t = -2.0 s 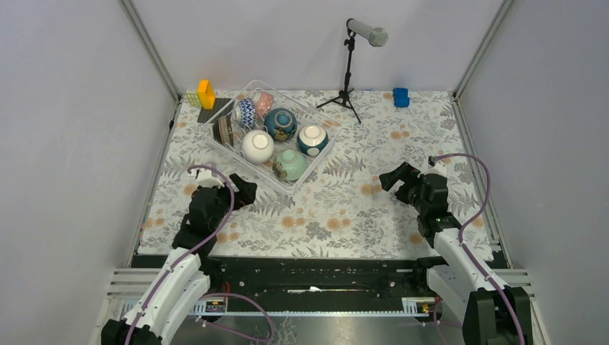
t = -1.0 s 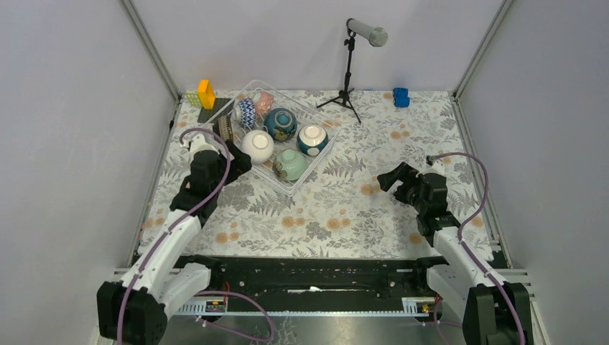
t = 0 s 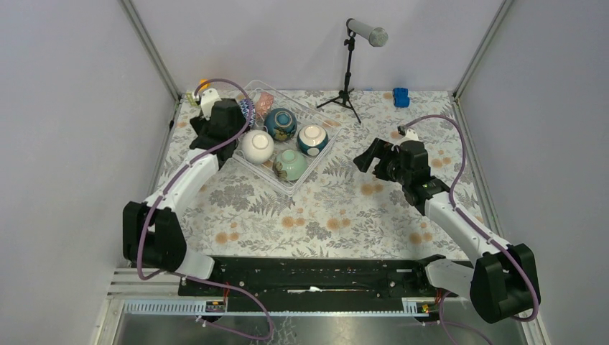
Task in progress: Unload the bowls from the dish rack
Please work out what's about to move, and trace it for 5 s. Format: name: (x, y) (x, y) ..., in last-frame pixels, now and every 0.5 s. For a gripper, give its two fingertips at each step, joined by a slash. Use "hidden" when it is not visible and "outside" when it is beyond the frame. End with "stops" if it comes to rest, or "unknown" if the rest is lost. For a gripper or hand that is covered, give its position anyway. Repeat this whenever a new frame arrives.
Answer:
dark brown bowl with tan interior: hidden hidden hidden (224, 130) (224, 130) (223, 129) (223, 128) (222, 126) (221, 124) (220, 119) (238, 108)
robot's left gripper: (212, 134)/(237, 122) (209, 125)/(234, 119) (212, 126)/(235, 123) (211, 128)/(226, 127) (212, 129)/(224, 129) (214, 127)/(221, 127) (214, 125)/(222, 126) (216, 126)/(221, 127) (214, 122)/(215, 122) (213, 117)/(214, 117) (222, 102)/(223, 102)

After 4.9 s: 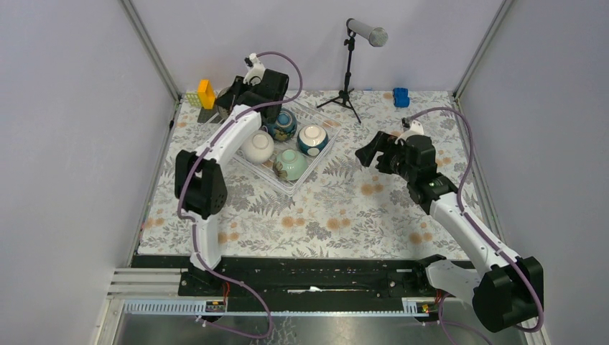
dark brown bowl with tan interior: (226, 105) (286, 121) (326, 149) (342, 156) (349, 159) (353, 161) (362, 157) (375, 140) (381, 132) stops
robot's left gripper: (217, 102)/(218, 102) (261, 113)/(262, 113) (313, 147)/(314, 147) (327, 154)/(328, 155) (333, 155)/(334, 155) (335, 155)/(337, 156) (329, 146)/(352, 149) (291, 144)/(316, 144) (271, 143)/(299, 140) (266, 146)/(294, 142) (246, 143)/(274, 136)
robot's right gripper: (356, 152)/(377, 157) (355, 139)/(373, 144) (356, 144)/(371, 149) (355, 154)/(370, 158) (364, 158)/(368, 159) (364, 162)/(366, 162) (375, 169)/(377, 169) (392, 146)/(394, 147) (392, 139)/(394, 140) (388, 133)/(401, 142) (389, 118)/(409, 132)

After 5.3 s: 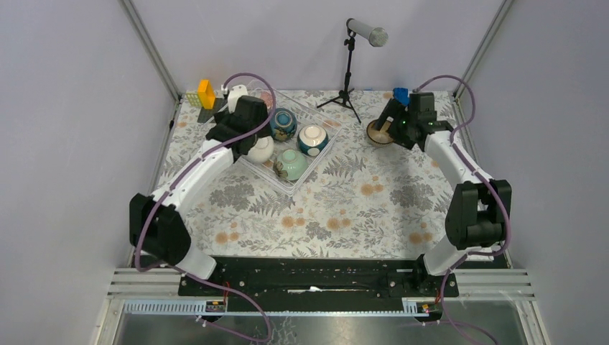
blue-and-white patterned bowl with red interior: hidden (245, 113) (245, 113) (245, 113) (245, 113) (245, 113) (243, 112) (240, 112) (231, 110) (232, 99) (248, 92)
robot's left gripper: (234, 135)/(261, 127) (237, 111)/(261, 109) (237, 109)/(256, 110) (234, 108)/(253, 109) (234, 108)/(255, 110) (235, 112)/(250, 113) (236, 113)/(242, 113) (236, 110)/(238, 110) (225, 104)/(225, 104) (221, 100)/(221, 100) (237, 102)/(237, 101)
robot's right gripper: (372, 127)/(393, 140) (359, 137)/(379, 146) stops

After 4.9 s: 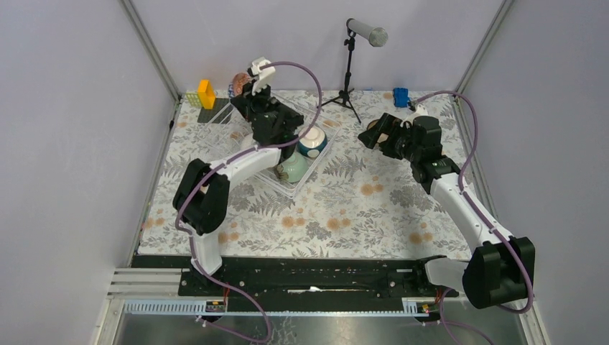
blue-and-white patterned bowl with red interior: (242, 88) (276, 108) (315, 126) (328, 150) (334, 156) (337, 154) (341, 155) (365, 152) (403, 149) (403, 157) (402, 159)
robot's left gripper: (232, 99)/(232, 98) (261, 118)/(262, 118) (295, 122)/(296, 122) (311, 145)/(311, 145) (317, 151)/(318, 151) (319, 148)/(320, 148) (323, 148)/(326, 148) (305, 138)/(323, 138) (289, 140)/(308, 139) (281, 141)/(301, 139) (277, 141)/(297, 138)
robot's right gripper: (359, 135)/(379, 143) (357, 140)/(376, 146) (350, 144)/(367, 148) (332, 138)/(347, 139) (345, 151)/(361, 152) (346, 149)/(360, 150) (356, 155)/(356, 155) (385, 152)/(385, 152) (420, 158)/(420, 158) (416, 168)/(416, 168) (406, 164)/(416, 173)

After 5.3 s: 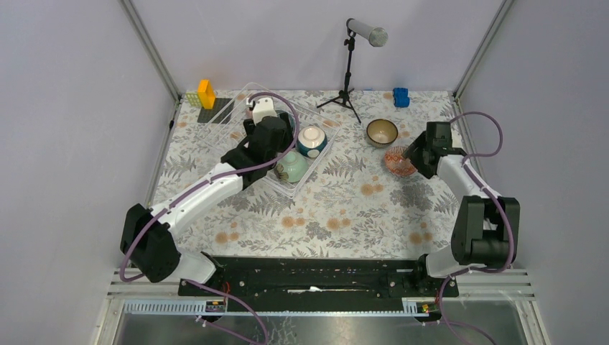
pale green bowl: (291, 167) (291, 167) (291, 167) (291, 167) (291, 167) (288, 167) (285, 166) (283, 163) (283, 161) (284, 160) (281, 155)
robot's left gripper: (265, 136)/(287, 132) (249, 124)/(276, 118) (263, 136)/(289, 135) (278, 153)/(300, 155) (283, 155)/(298, 157) (276, 157)/(290, 157) (273, 157)/(286, 154) (268, 155)/(280, 150) stops
robot's right gripper: (405, 157)/(419, 170) (396, 153)/(415, 169) (374, 156)/(394, 167) (370, 158)/(391, 168) (369, 158)/(390, 168) (361, 156)/(382, 165) (326, 146)/(345, 150) (300, 138)/(316, 144) (286, 144)/(304, 150) (283, 146)/(297, 153) (286, 148)/(290, 152)

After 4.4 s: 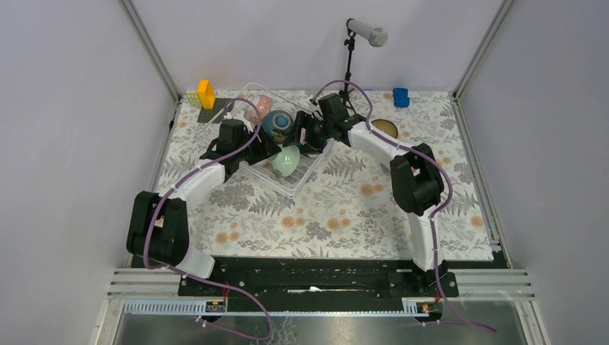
pale green bowl: (285, 160) (282, 156) (278, 153) (279, 152) (315, 139) (354, 146) (369, 156) (369, 158) (366, 156) stops
robot's left gripper: (269, 154)/(280, 149) (267, 155)/(277, 149) (264, 144)/(275, 137) (259, 139)/(272, 130) (248, 138)/(263, 129) (247, 141)/(264, 132) (248, 142)/(264, 132) (247, 144)/(265, 134) (248, 147)/(266, 137) (246, 150)/(266, 138) (237, 139)/(261, 131)
robot's right gripper: (284, 146)/(299, 152) (286, 150)/(291, 155) (284, 143)/(284, 144) (282, 144)/(282, 145) (306, 126)/(307, 126) (344, 143)/(345, 143) (355, 158)/(356, 158) (355, 155)/(358, 154) (350, 151)/(363, 148) (338, 147)/(365, 144) (329, 153)/(353, 149)

